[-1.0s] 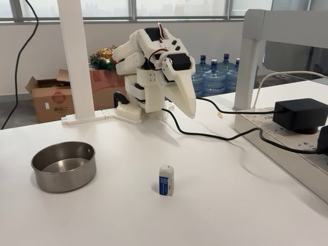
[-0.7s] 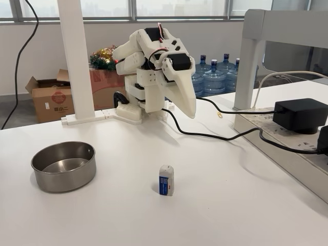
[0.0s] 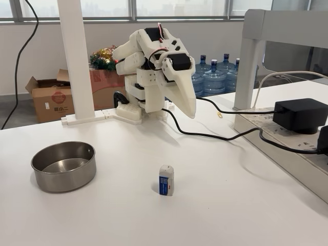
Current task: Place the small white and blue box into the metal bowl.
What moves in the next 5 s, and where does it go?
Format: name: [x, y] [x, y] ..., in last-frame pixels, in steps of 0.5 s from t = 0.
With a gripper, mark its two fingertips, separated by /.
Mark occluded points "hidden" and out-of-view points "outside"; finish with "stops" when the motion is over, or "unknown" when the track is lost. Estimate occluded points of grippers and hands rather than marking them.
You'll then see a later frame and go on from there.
gripper: [194, 118]/[194, 118] [194, 118]/[194, 118] [194, 118]/[194, 118] [194, 118]/[194, 118] [190, 119]/[190, 119] [179, 105]/[179, 105] [166, 117]/[166, 117] [163, 129]/[163, 129] [157, 135]/[154, 136] [167, 150]/[142, 152] [178, 165]/[146, 170]

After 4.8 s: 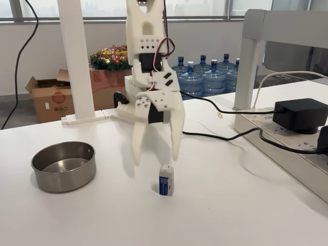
small white and blue box: [167, 180] [167, 180] [167, 180] [167, 180] [164, 179] [141, 160] [101, 142] [68, 135] [75, 153] [79, 168] [79, 168]
gripper: [176, 159]/[145, 164] [182, 172]/[150, 178] [184, 179]/[151, 185] [183, 183]/[160, 187] [172, 183]/[165, 184] [151, 169]/[145, 170] [82, 131]/[77, 131] [61, 128]/[51, 126] [118, 108]/[118, 107] [223, 97]/[224, 96] [197, 117]/[197, 117]

